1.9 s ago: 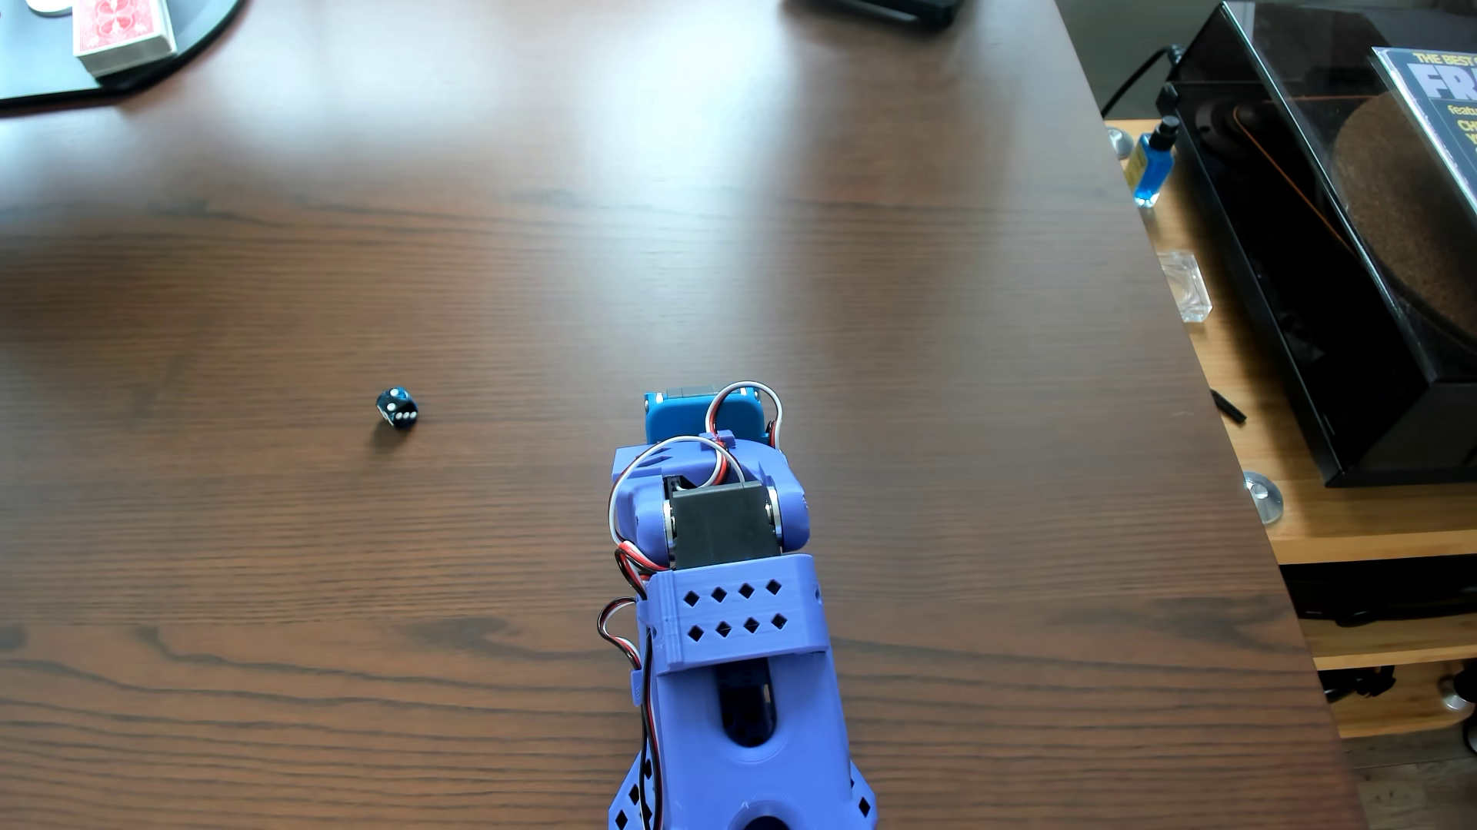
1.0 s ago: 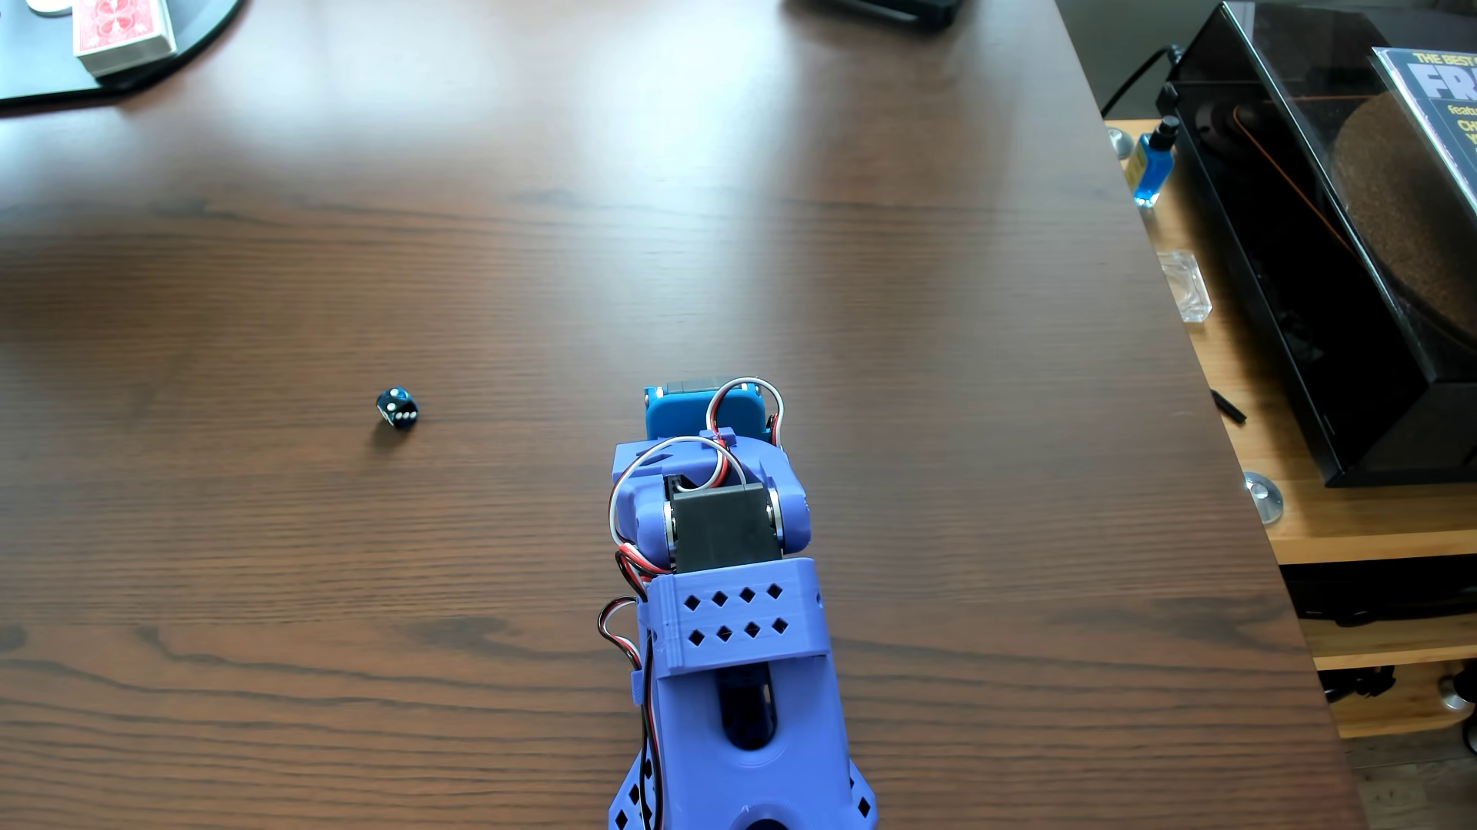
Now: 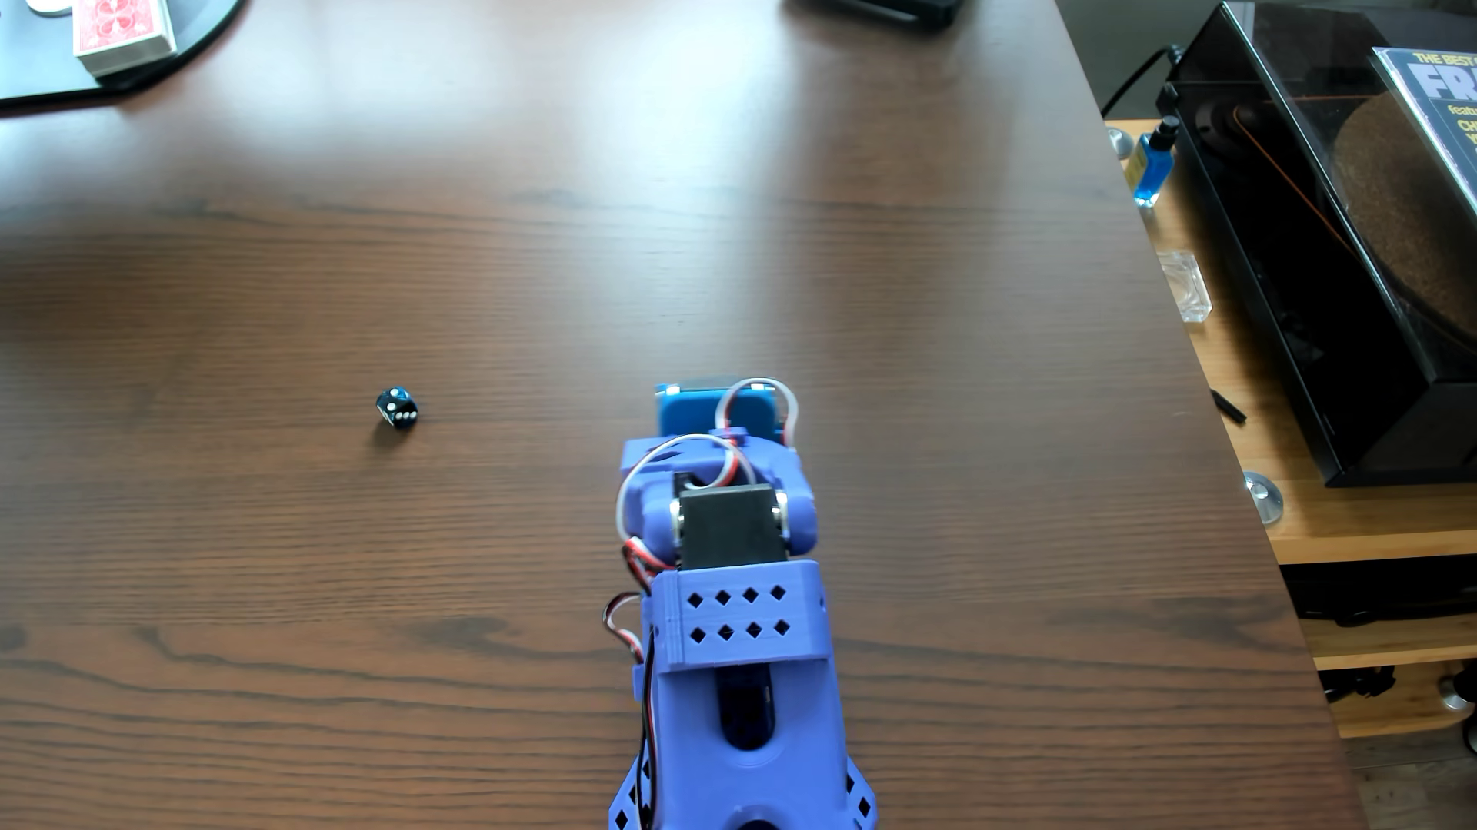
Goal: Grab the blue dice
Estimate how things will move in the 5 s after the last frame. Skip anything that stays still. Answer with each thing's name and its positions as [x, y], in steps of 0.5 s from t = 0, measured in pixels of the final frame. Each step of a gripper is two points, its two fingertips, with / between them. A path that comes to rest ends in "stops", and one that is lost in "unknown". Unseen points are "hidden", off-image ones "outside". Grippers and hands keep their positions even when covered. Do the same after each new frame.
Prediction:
blue robot gripper: [720, 493]/[722, 512] [639, 400]/[647, 420] [544, 345]/[564, 374] [439, 317]/[477, 359] [368, 311]/[417, 363] [347, 339]/[398, 393] [340, 365]/[395, 421] [391, 361]/[441, 419] [370, 378]/[422, 434] [378, 392]/[421, 437] [391, 399]/[423, 433]

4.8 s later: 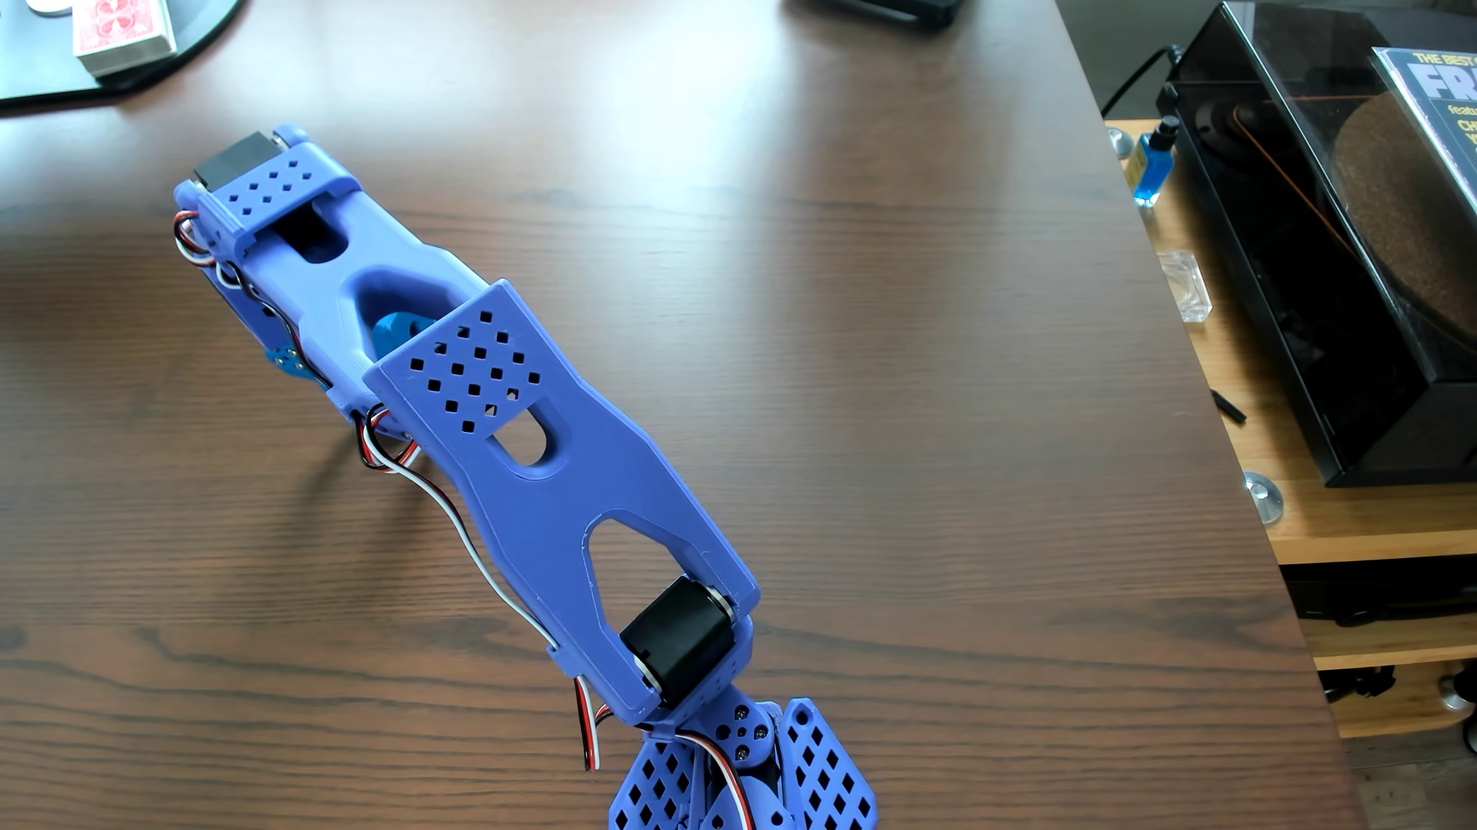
blue robot gripper: [390, 399]/[425, 436] [391, 400]/[420, 430] [406, 375]/[430, 401] [484, 250]/[501, 277] [628, 32]/[635, 65] [679, 185]/[686, 216] [717, 306]/[724, 336] [703, 303]/[709, 333] [688, 300]/[693, 330] [668, 288]/[674, 318] [642, 248]/[656, 307]

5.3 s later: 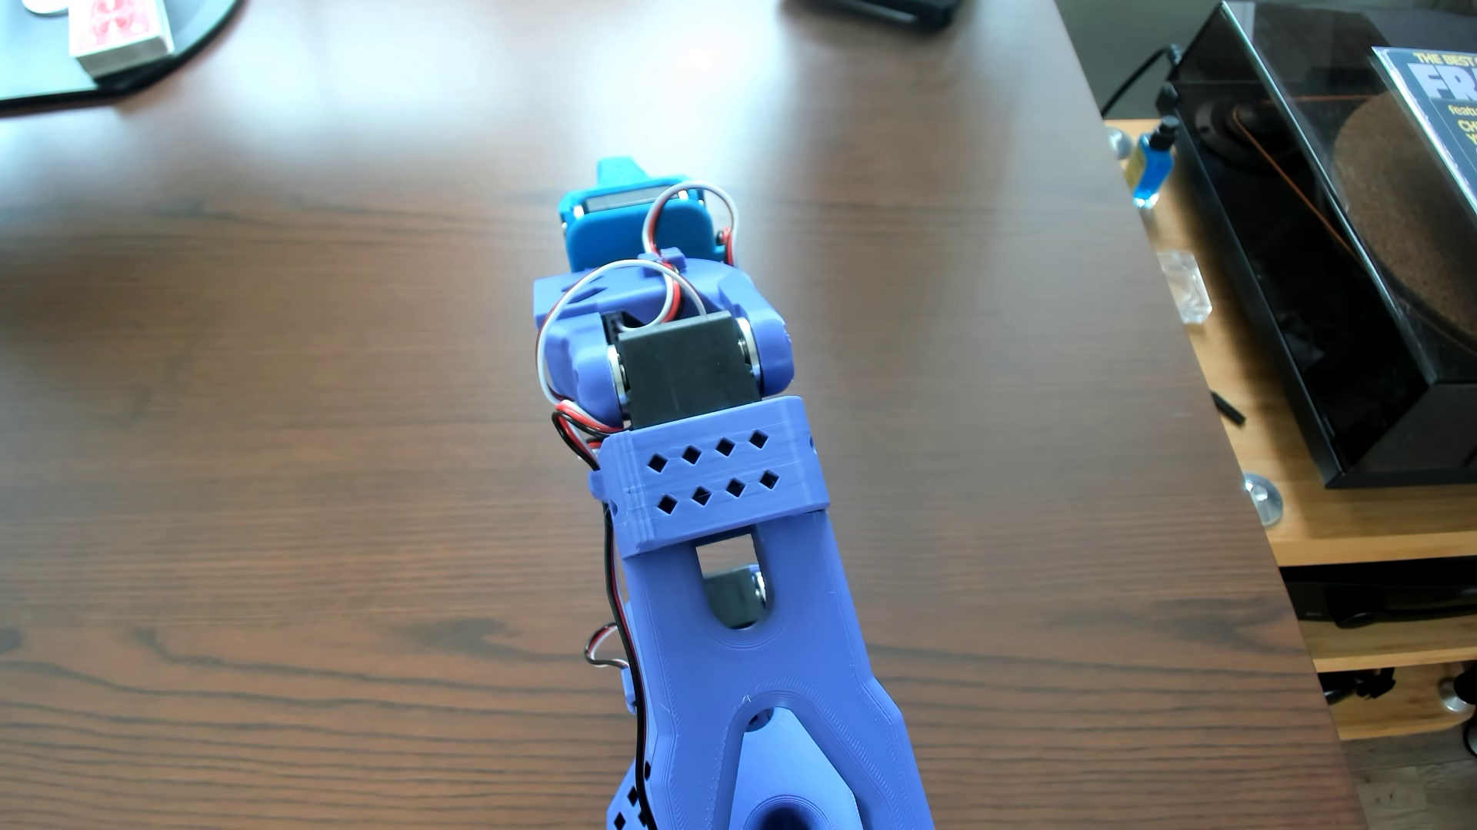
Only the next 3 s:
blue robot gripper: [616, 161]/[651, 309] [616, 161]/[651, 309] [718, 378]/[720, 406] [745, 466]/[745, 484] stops

